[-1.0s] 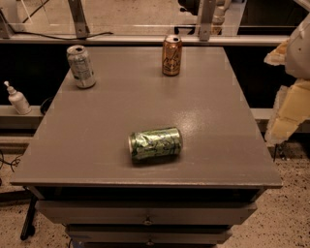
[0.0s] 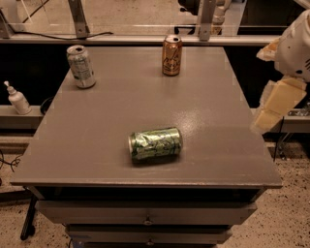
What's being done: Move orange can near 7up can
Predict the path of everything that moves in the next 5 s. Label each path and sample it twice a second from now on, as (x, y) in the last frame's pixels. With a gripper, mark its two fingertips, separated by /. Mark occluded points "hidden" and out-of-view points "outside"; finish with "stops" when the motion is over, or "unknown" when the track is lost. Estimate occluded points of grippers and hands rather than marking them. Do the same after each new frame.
orange can: (172, 55) (172, 55) (172, 55) (172, 55) (172, 55) (172, 55) (172, 55) (172, 55) (172, 55) (172, 54) (159, 51)
robot gripper: (255, 130)/(258, 56) (226, 115)/(235, 54) (197, 100)/(213, 52) (187, 88)/(205, 46) (187, 87)/(208, 46) (177, 85)/(204, 50) (170, 72)/(201, 45) (163, 61)/(195, 39) (155, 56)/(182, 37) (158, 55)/(173, 43) (147, 52)/(158, 42)

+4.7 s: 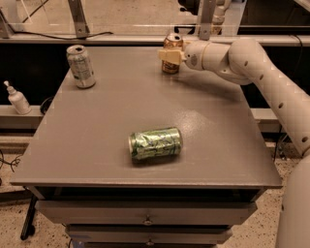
orange can: (172, 54) (153, 49) (135, 45) (119, 44) (111, 51) (103, 57) (101, 64) (101, 68) stops
robot gripper: (159, 54)/(170, 45) (140, 51)/(151, 40) (121, 48)/(132, 36) (106, 48)/(117, 35) (98, 55)/(109, 41) (90, 61)/(101, 47) (88, 67)/(98, 52) (88, 71)/(99, 55) (89, 77)/(98, 54) (97, 81)/(106, 52) (118, 77)/(132, 47)

